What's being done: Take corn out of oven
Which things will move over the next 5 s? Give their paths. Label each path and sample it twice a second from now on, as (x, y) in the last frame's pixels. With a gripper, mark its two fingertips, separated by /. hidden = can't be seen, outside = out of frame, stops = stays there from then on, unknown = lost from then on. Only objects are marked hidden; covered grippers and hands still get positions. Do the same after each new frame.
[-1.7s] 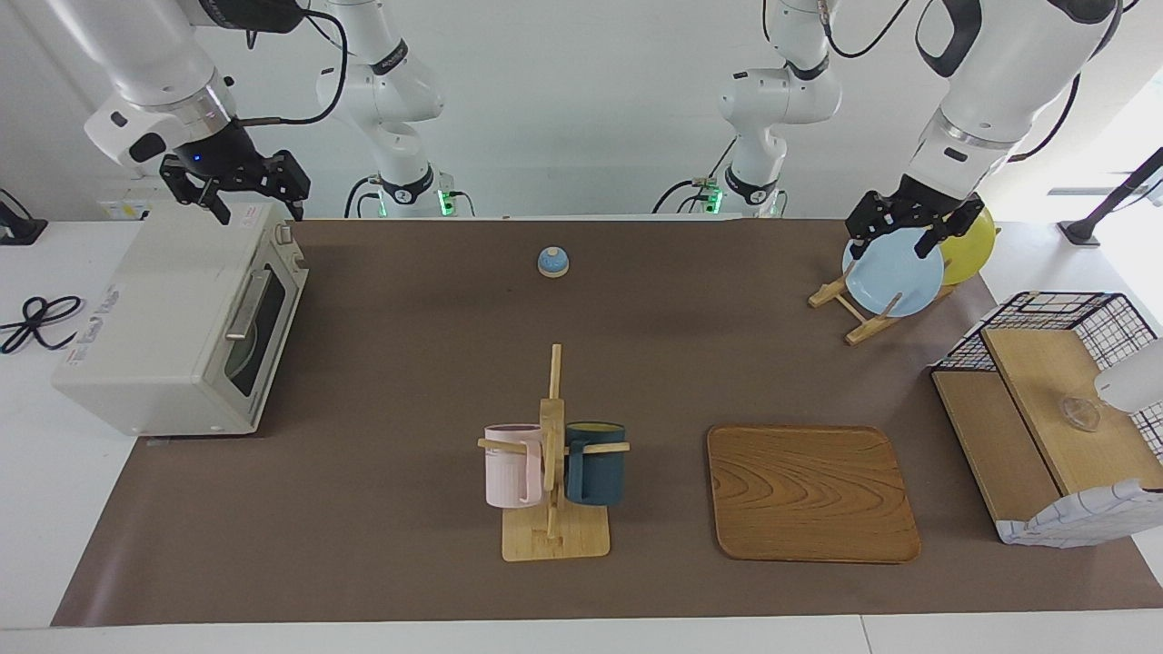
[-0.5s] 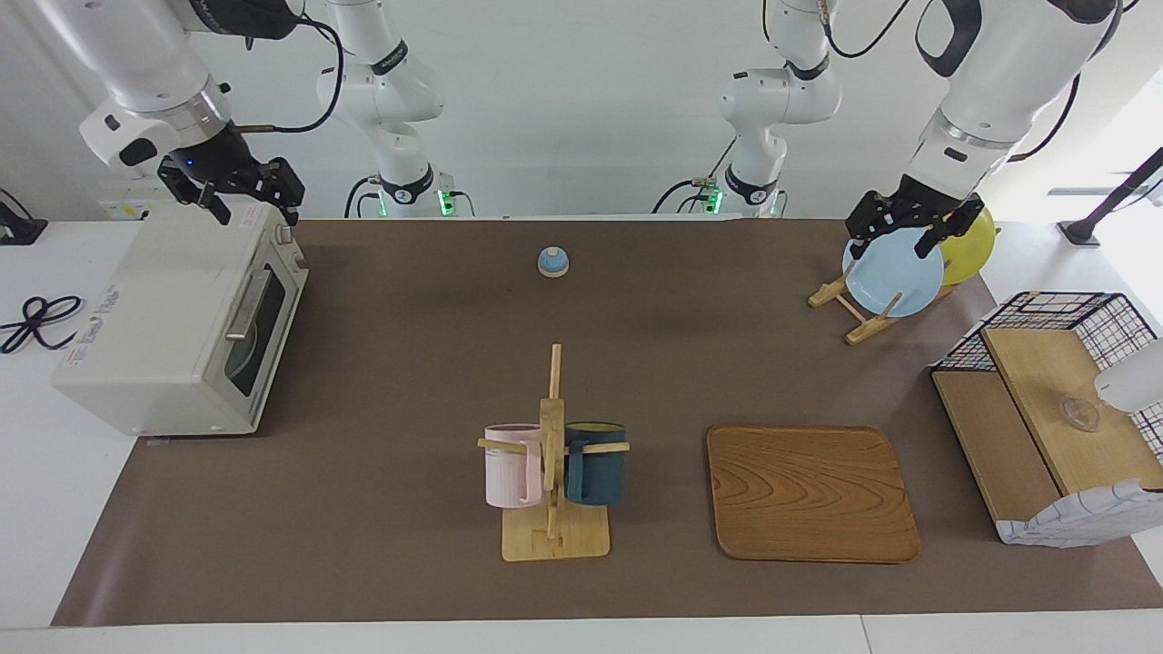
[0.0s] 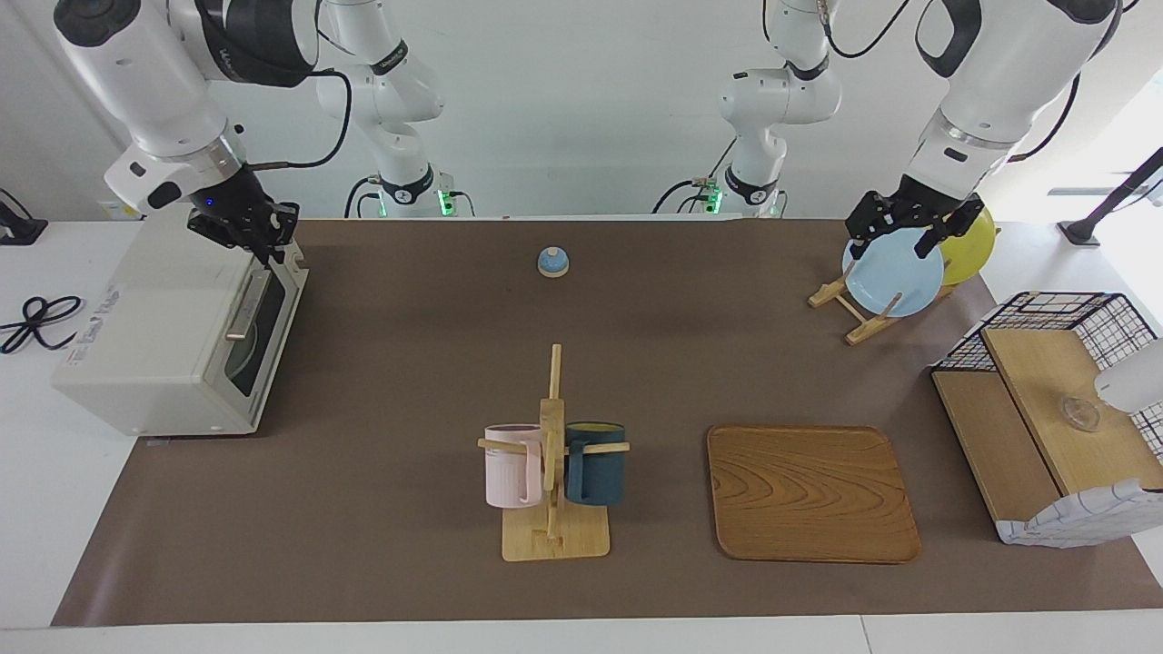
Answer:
toaster oven door: (258, 331) (258, 331) (258, 331) (258, 331) (258, 331) (258, 331) (260, 331) (263, 331) (270, 331) (281, 333) (288, 335)
robot's right gripper: (264, 260)/(279, 259) (261, 276)/(262, 276) (255, 282)/(256, 282) (254, 281)/(255, 281) (251, 279)/(251, 279) (251, 280)/(252, 280) (256, 281)/(256, 281) (266, 283)/(267, 283) (279, 287)/(279, 287) (306, 300)/(307, 300) (317, 306)/(317, 306)

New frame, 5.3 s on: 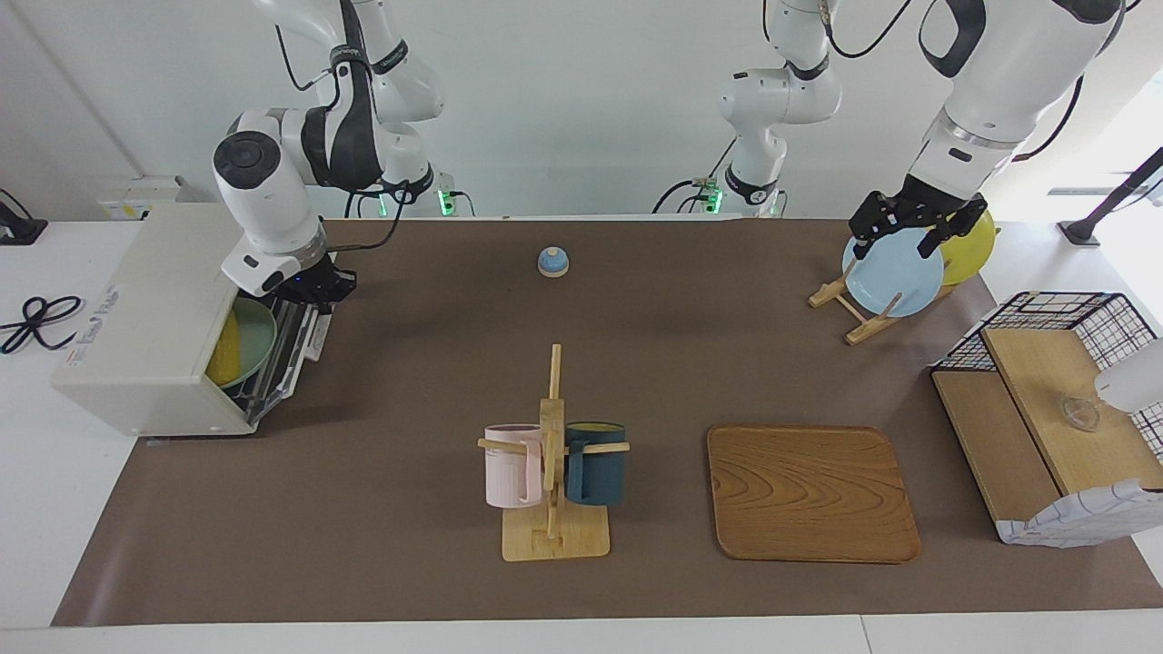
toaster oven door: (293, 336) (301, 339) (307, 342) (313, 346) (317, 350) stops
light green plate: (229, 342) (235, 344) (239, 346) (244, 347) (250, 347) (255, 348) stops
yellow corn cob: (222, 340) (227, 340) (232, 342) (238, 343) (243, 344) (249, 346) stops
robot's right gripper: (325, 311)/(326, 311) (339, 326)/(340, 326) (348, 334)/(348, 334) (356, 341)/(357, 341) (362, 347)/(362, 347) (368, 355)/(369, 355) (371, 359)/(371, 359) (371, 359)/(372, 359) (373, 359)/(373, 359) (384, 358)/(385, 358) (373, 336)/(374, 336)

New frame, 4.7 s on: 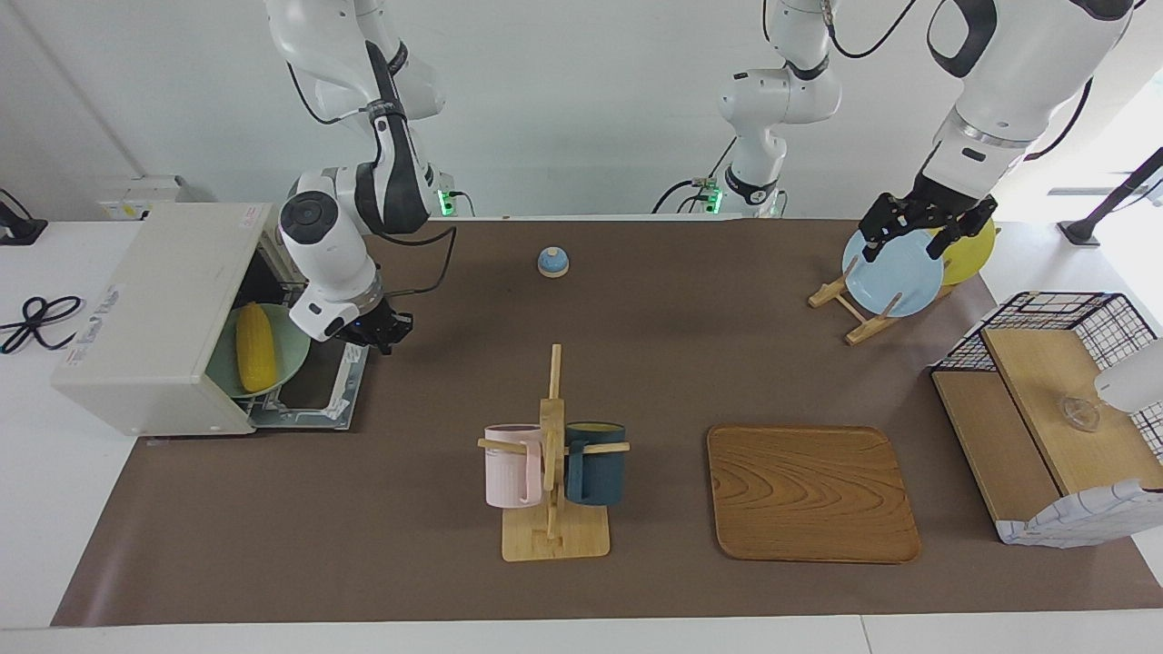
light green plate: (260, 349) (260, 349) (260, 349) (260, 349) (260, 349) (258, 347) (262, 347) (284, 345) (323, 336) (367, 320) (417, 303)
yellow corn cob: (256, 347) (256, 347) (256, 347) (256, 347) (256, 347) (254, 346) (263, 346) (294, 343) (327, 335) (367, 319) (417, 300)
robot's right gripper: (386, 351)/(386, 351) (342, 329)/(349, 328) (277, 325)/(316, 321) (292, 331)/(317, 329) (297, 336)/(322, 334) (301, 339)/(321, 337) (307, 336)/(311, 336) (344, 330)/(345, 330) (375, 320)/(376, 320) (419, 308)/(421, 308) (469, 292)/(470, 292)

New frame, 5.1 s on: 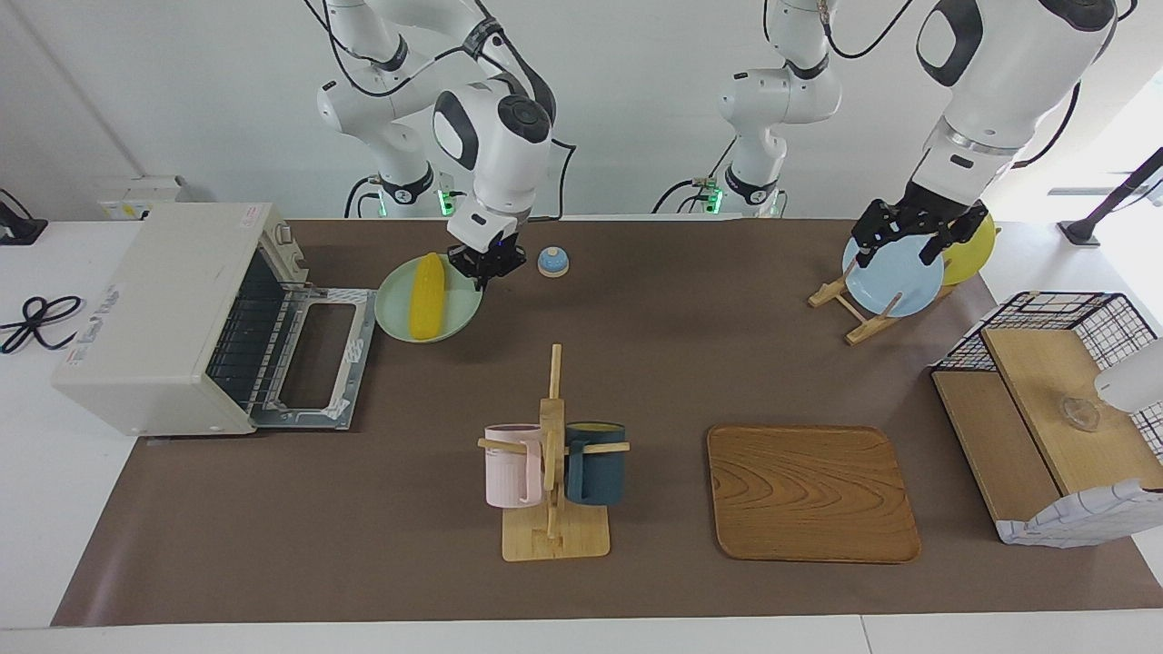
light green plate: (427, 300) (469, 293) (524, 299) (559, 311) (563, 321) stops
yellow corn cob: (427, 296) (466, 291) (518, 297) (552, 309) (556, 320) stops
robot's left gripper: (867, 263)/(927, 258) (868, 263)/(927, 259) (867, 263)/(927, 259) (867, 263)/(926, 259) (866, 264)/(925, 259) (864, 266)/(924, 262) (833, 271)/(893, 270) (736, 287)/(792, 290) (618, 302)/(669, 305) (555, 306)/(603, 311) (542, 319)/(587, 324)
robot's right gripper: (478, 289)/(479, 289) (513, 282)/(514, 282) (569, 286)/(570, 286) (604, 308)/(605, 308) (605, 316)/(607, 316) (601, 320)/(622, 319) (574, 291)/(597, 293) (472, 261)/(498, 263) (406, 271)/(429, 271) (414, 297)/(415, 297) (405, 318)/(405, 318)

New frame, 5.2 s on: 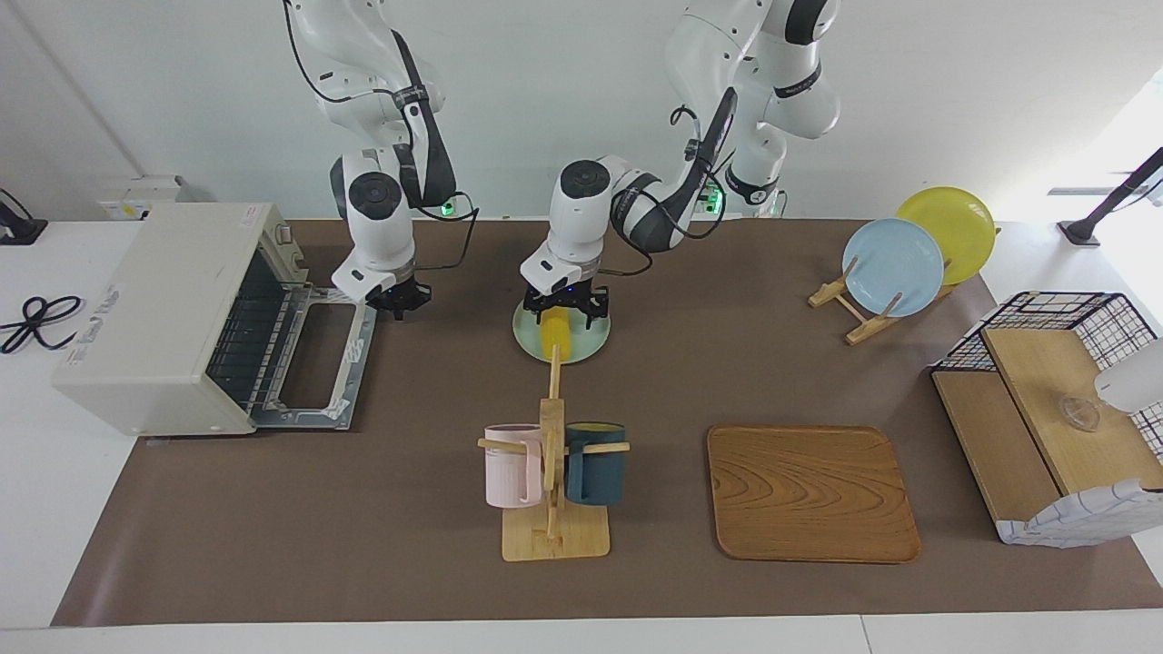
toaster oven door: (322, 356) (322, 356) (320, 355) (309, 345) (280, 333) (261, 331) stops
yellow corn cob: (556, 322) (556, 322) (558, 322) (563, 327) (627, 338) (713, 387) (762, 439) (775, 475) (772, 481) stops
robot's left gripper: (541, 324)/(586, 327) (539, 325)/(583, 328) (543, 325)/(570, 327) (551, 331)/(578, 331) (613, 338)/(642, 336) (708, 384)/(738, 380) (744, 449)/(774, 443) (761, 478)/(791, 473) (758, 483)/(788, 481) (759, 485)/(789, 484) (750, 483)/(802, 482)
robot's right gripper: (398, 318)/(399, 318) (382, 315)/(382, 315) (379, 314)/(380, 314) (358, 304)/(359, 304) (312, 279)/(313, 279) (269, 267)/(269, 267) (263, 258)/(263, 258) (274, 233)/(274, 233) (277, 205)/(288, 205) (235, 204)/(298, 201) (248, 224)/(314, 220)

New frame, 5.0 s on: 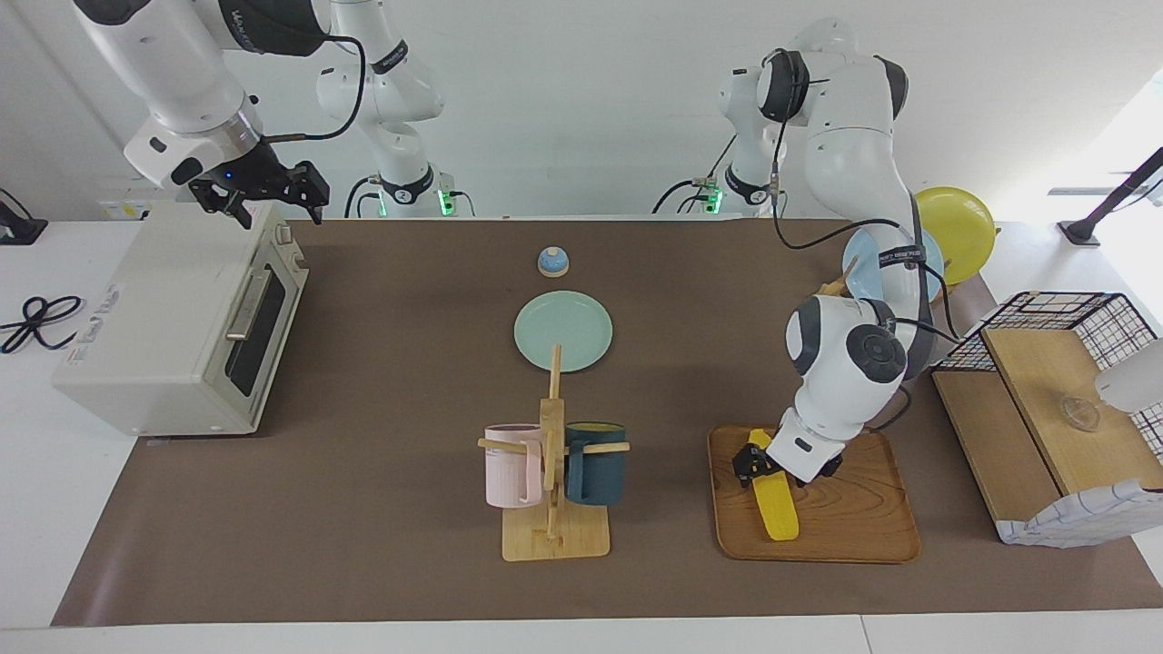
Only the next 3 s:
robot's left gripper: (750, 483)/(801, 482) (759, 466)/(814, 465) (814, 398)/(873, 394) (844, 300)/(906, 295) (861, 240)/(920, 233) (847, 235)/(907, 230) (850, 241)/(909, 235)

